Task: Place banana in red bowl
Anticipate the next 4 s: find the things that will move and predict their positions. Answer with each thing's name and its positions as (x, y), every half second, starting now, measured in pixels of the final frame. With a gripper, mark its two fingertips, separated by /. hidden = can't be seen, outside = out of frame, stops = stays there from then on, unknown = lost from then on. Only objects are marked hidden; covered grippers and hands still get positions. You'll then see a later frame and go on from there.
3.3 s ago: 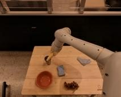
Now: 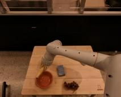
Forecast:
yellow banana: (41, 71) (41, 73) (41, 75) (41, 77) (41, 77) (41, 78) (41, 79) (41, 79) (43, 80)
robot's right gripper: (42, 69)/(41, 69) (42, 72)/(41, 71) (42, 73)/(41, 73) (42, 74)/(41, 74) (42, 75)/(41, 75) (41, 76)/(40, 75) (42, 78)/(39, 76) (46, 80)/(36, 75) (48, 81)/(35, 74)

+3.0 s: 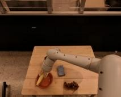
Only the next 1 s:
robot's right gripper: (42, 78)/(39, 76) (46, 80)/(36, 75) (48, 81)/(35, 74)

